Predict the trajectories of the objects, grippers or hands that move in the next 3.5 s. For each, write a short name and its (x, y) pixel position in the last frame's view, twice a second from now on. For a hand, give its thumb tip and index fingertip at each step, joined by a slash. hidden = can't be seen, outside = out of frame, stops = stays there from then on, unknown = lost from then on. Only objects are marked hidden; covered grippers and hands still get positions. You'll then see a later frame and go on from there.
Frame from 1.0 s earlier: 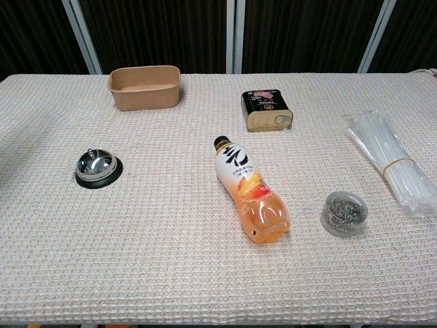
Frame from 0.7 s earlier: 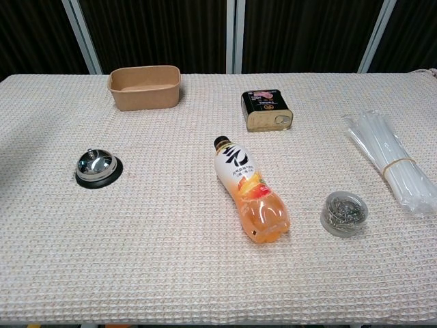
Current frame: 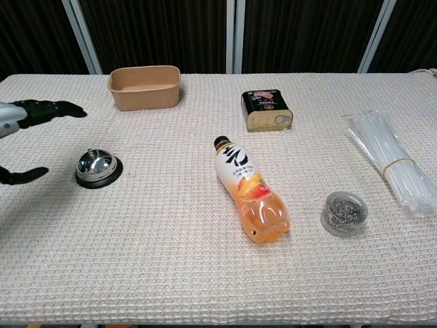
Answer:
left hand: (48, 169)/(86, 114) (83, 184)/(121, 137) (94, 187)/(123, 141) (95, 198)/(117, 154) (94, 192)/(127, 143) (90, 178)/(125, 125) (86, 155)/(116, 102) outside

